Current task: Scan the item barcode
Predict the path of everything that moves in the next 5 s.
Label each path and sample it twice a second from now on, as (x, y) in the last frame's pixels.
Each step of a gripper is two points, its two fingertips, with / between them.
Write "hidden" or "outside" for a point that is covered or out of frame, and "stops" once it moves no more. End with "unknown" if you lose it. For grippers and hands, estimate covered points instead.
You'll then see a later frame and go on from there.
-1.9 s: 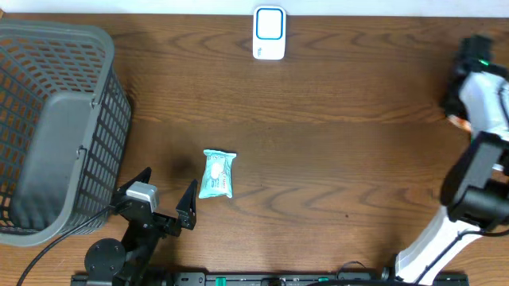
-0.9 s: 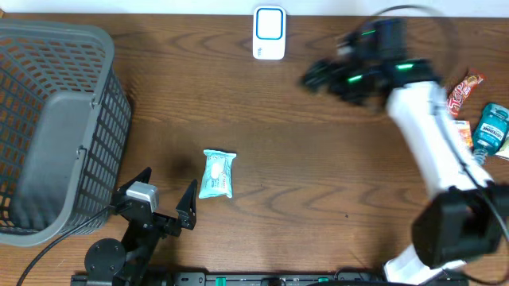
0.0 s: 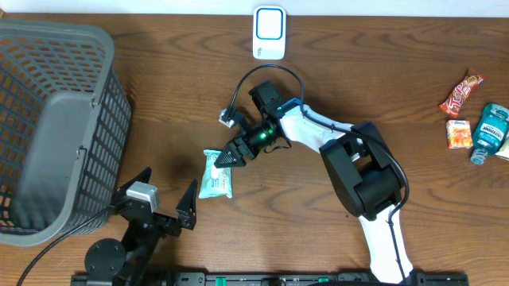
light teal wipes packet: (217, 174) (233, 159) (275, 152) (304, 168) (310, 170) (310, 170) (315, 168) (320, 167) (288, 162) (255, 157) (249, 158)
robot's right gripper: (217, 165)/(226, 154) (231, 159)/(231, 159) (304, 151)/(304, 151) (320, 164)/(320, 164) (311, 138)/(311, 138) (293, 150)/(332, 146) (284, 177)/(316, 167) (299, 176)/(322, 165) (302, 173)/(302, 173) (248, 153)/(248, 153) (250, 166)/(250, 166)

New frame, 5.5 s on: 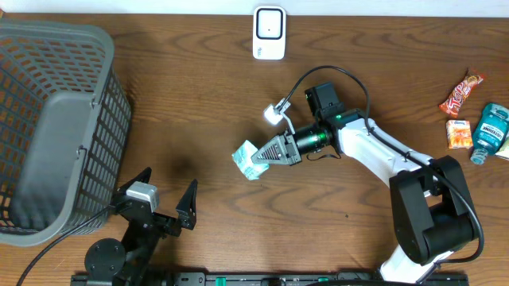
light teal wipes packet: (250, 160) (251, 167) (268, 159) (274, 155) (274, 155) (279, 160) (286, 167) (293, 174) (281, 106) (279, 44) (269, 12)
robot's right gripper: (253, 159)/(253, 159) (250, 166)/(250, 166) (294, 148)/(299, 150) (301, 128)/(328, 149) (270, 148)/(291, 172) (286, 157)/(286, 157) (293, 164)/(293, 164) (302, 172)/(302, 173) (274, 105)/(274, 105) (282, 36)/(282, 36) (269, 4)/(269, 4)

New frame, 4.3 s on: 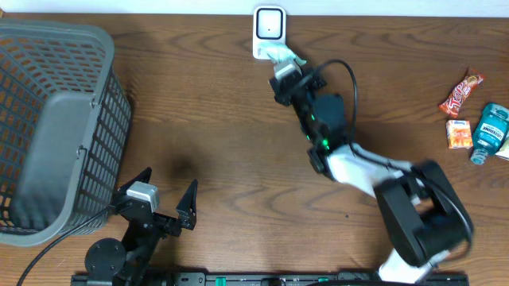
light teal wipes packet: (282, 55) (272, 22) (262, 16) (251, 30) (262, 26) (340, 54) (430, 103) (431, 107) (429, 107) hidden (429, 107)
robot's right gripper: (283, 52)/(283, 51) (273, 6)/(273, 6) (265, 15)/(266, 15) (246, 43)/(246, 43) (259, 37)/(259, 37) (353, 48)/(353, 48) (437, 97)/(438, 97) (428, 79)/(471, 80) (388, 43)/(444, 43) (386, 88)/(450, 80) (392, 101)/(458, 93)

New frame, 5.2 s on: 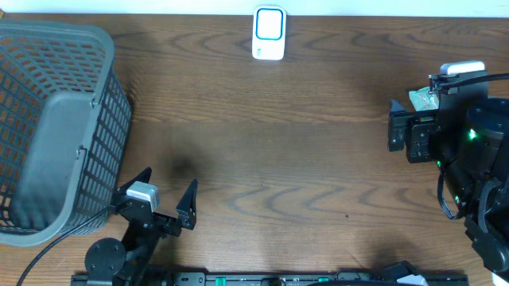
robot's left gripper: (152, 168)/(194, 180) (152, 168)/(194, 180) (152, 168)/(194, 180) (152, 168)/(194, 180) (152, 168)/(194, 180) (152, 168)/(194, 180) (152, 168)/(194, 180) (149, 166)/(191, 175) (149, 157)/(191, 165) (141, 160)/(184, 164) (140, 161)/(182, 164)
robot's right gripper: (392, 102)/(458, 93) (404, 103)/(470, 100) (404, 146)/(458, 152) (416, 150)/(448, 167) (401, 156)/(440, 171) (398, 158)/(442, 169) stops

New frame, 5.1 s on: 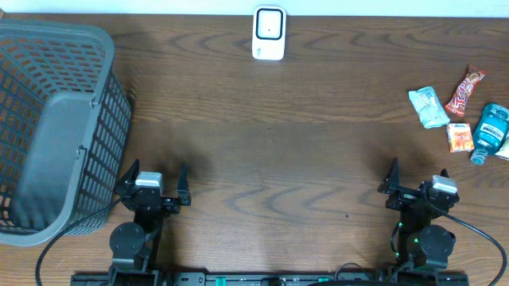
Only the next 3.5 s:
robot's right gripper: (397, 158)/(442, 169) (396, 158)/(440, 168) (387, 159)/(431, 165) stops

